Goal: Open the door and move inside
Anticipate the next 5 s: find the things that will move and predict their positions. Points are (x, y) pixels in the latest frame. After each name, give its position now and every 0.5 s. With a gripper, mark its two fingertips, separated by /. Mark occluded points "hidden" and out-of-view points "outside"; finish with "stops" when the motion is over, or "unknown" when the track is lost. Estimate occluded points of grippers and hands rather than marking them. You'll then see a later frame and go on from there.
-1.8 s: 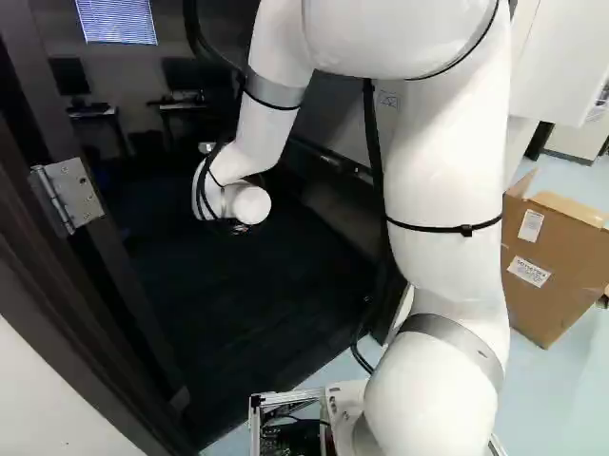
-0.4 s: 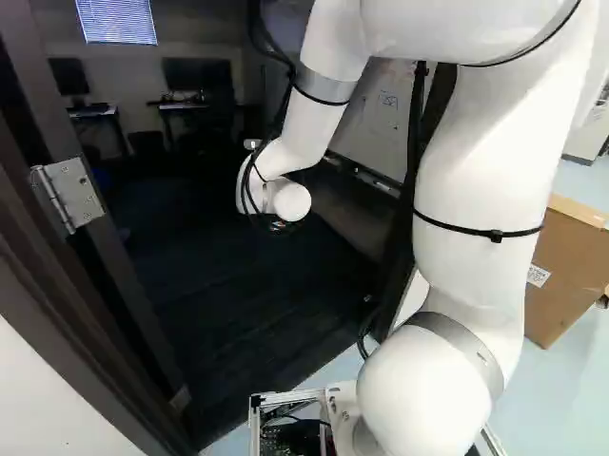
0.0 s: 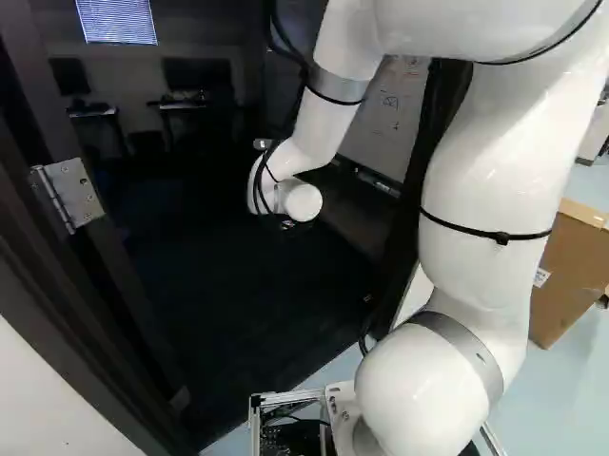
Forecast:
robot's right gripper: (250, 176)/(287, 176) (258, 174)/(295, 172) (267, 174)/(303, 171) (275, 176)/(311, 171) stops

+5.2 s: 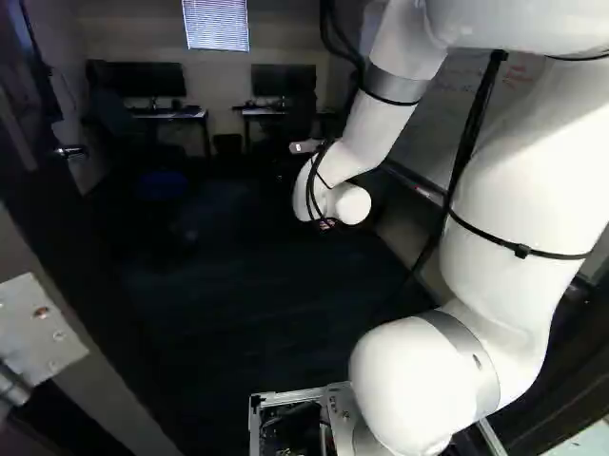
robot's right gripper: (280, 176)/(316, 171) (280, 176)/(316, 171) (280, 176)/(316, 171) (280, 176)/(316, 171) (280, 176)/(316, 171) (280, 176)/(316, 171) (280, 176)/(316, 171) (280, 176)/(316, 171) (284, 179)/(321, 174) (295, 186)/(333, 183) (308, 198)/(348, 196)

